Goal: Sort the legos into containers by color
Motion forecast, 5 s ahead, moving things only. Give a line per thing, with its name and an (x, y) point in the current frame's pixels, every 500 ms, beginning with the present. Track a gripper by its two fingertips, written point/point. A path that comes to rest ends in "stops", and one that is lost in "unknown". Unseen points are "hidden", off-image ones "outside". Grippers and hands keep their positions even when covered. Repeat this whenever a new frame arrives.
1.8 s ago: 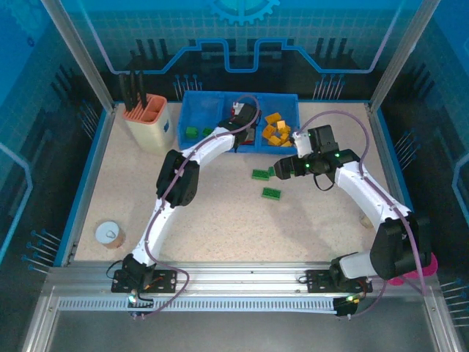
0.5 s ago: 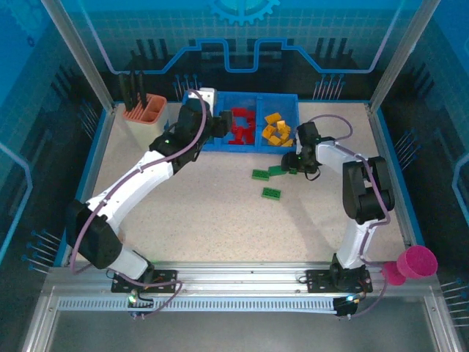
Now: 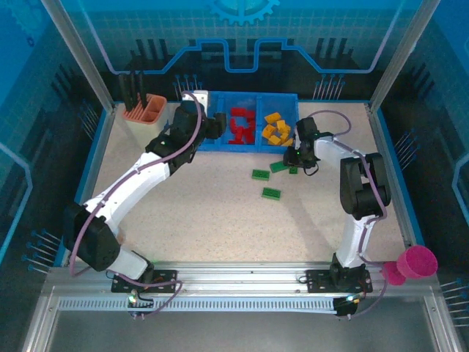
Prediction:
small green lego brick: (293, 170) (294, 170) hidden hidden hidden hidden (227, 109) hidden hidden hidden (201, 137)
long green lego brick: (278, 166) (281, 169) (283, 174) (282, 176) (281, 175) (281, 175) (281, 175) hidden hidden hidden (281, 175)
robot's left gripper: (200, 114)/(220, 115) (195, 114)/(215, 114) (194, 114)/(214, 114) (195, 114)/(215, 115) (194, 117)/(214, 117) (192, 120)/(212, 120) (175, 147)/(195, 146) (171, 179)/(190, 174) (174, 190)/(192, 184) (173, 194)/(191, 188) (202, 174)/(224, 175)
robot's right gripper: (287, 164)/(298, 165) (290, 168)/(301, 169) (294, 177)/(302, 177) (292, 181)/(308, 181) (293, 181)/(304, 181) (296, 174)/(303, 173) (237, 119)/(243, 116) (204, 126)/(209, 120) (195, 137)/(198, 129) (194, 137)/(198, 124) (215, 108)/(227, 89)

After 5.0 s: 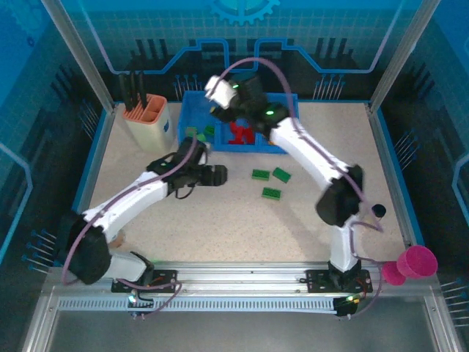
long green lego brick: (271, 194) (271, 194) (271, 194) (271, 194) (271, 194) (271, 194) hidden hidden (201, 130) (200, 126) (199, 125)
robot's left gripper: (201, 174)/(222, 175) (252, 184)/(274, 182) (267, 190)/(289, 188) (259, 191)/(281, 192) (259, 186)/(281, 192) (261, 188)/(282, 194) (261, 193)/(276, 197) (234, 159)/(251, 160) (194, 124)/(210, 122) (191, 117)/(206, 113) (190, 119)/(207, 114)
robot's right gripper: (214, 109)/(225, 91) (290, 128)/(313, 119) (297, 135)/(319, 130) (298, 133)/(320, 129) (303, 131)/(327, 129) (303, 131)/(327, 129) (304, 131)/(329, 130) (303, 135)/(327, 135) (300, 139)/(323, 140) (292, 141)/(315, 140) (286, 142)/(309, 140)

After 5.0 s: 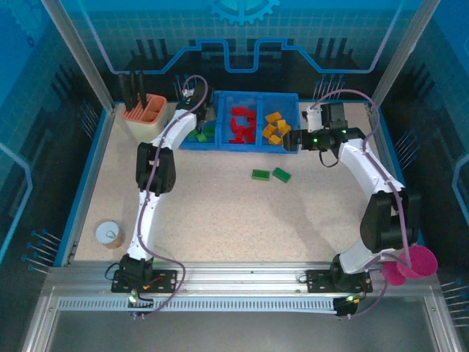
long green lego brick: (260, 175) (260, 175) (260, 175) (260, 175) (260, 175) (260, 175) (260, 177) (246, 170) (213, 144) (194, 129) (197, 129)
robot's left gripper: (190, 119)/(207, 114) (192, 108)/(210, 102) (215, 111)/(232, 120) (250, 157)/(253, 177) (261, 162)/(262, 182) (263, 165)/(264, 184) (261, 175)/(261, 186) (239, 156)/(241, 163) (198, 96)/(205, 99) (194, 122)/(200, 123) (191, 126)/(201, 127)
robot's right gripper: (286, 142)/(309, 140) (282, 142)/(305, 140) (288, 141)/(311, 138) (297, 159)/(321, 158) (300, 162)/(323, 161) (301, 162)/(324, 163) (300, 163)/(323, 163) (299, 163)/(322, 164) (296, 159)/(318, 159) (291, 157)/(314, 157) (289, 158)/(311, 158)

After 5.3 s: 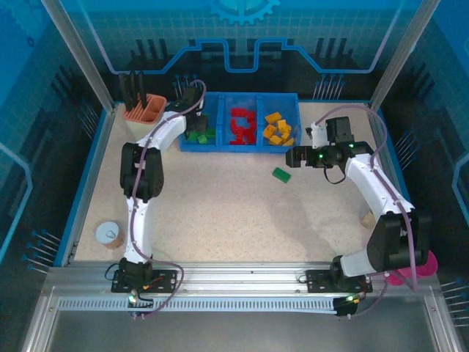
long green lego brick: (281, 175) (281, 175) (281, 175) (281, 175) (281, 175) (281, 176) (275, 186) (252, 195) (220, 171) (201, 132) (202, 126)
robot's left gripper: (191, 125)/(201, 126) (229, 120)/(241, 129) (254, 156)/(269, 153) (272, 179)/(286, 172) (269, 178)/(282, 169) (273, 178)/(282, 171) (270, 186)/(277, 182) (250, 204)/(257, 202) (219, 166)/(225, 165) (195, 119)/(201, 117) (196, 119)/(202, 118)
robot's right gripper: (288, 159)/(310, 159) (294, 158)/(318, 158) (303, 149)/(327, 152) (306, 140)/(332, 140) (294, 146)/(321, 143) (295, 147)/(322, 144) (296, 147)/(324, 144) (300, 146)/(328, 144) (298, 150)/(325, 149) (295, 145)/(321, 144) (294, 143)/(320, 142)

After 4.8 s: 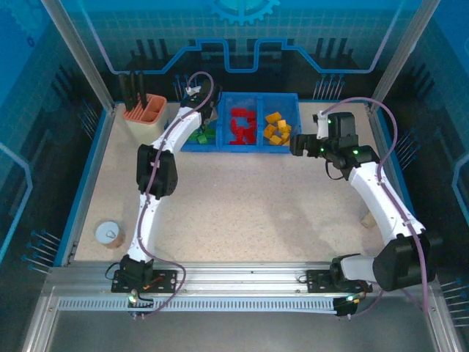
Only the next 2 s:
long green lego brick: (202, 126) hidden (201, 116) stops
robot's left gripper: (197, 117)/(203, 115) (194, 120)/(206, 117) (174, 94)/(199, 91) (138, 159)/(165, 155) (146, 171)/(170, 168)
robot's right gripper: (294, 142)/(320, 141) (295, 143)/(321, 142) (295, 141)/(322, 136) (301, 163)/(326, 160) (299, 169)/(323, 164)

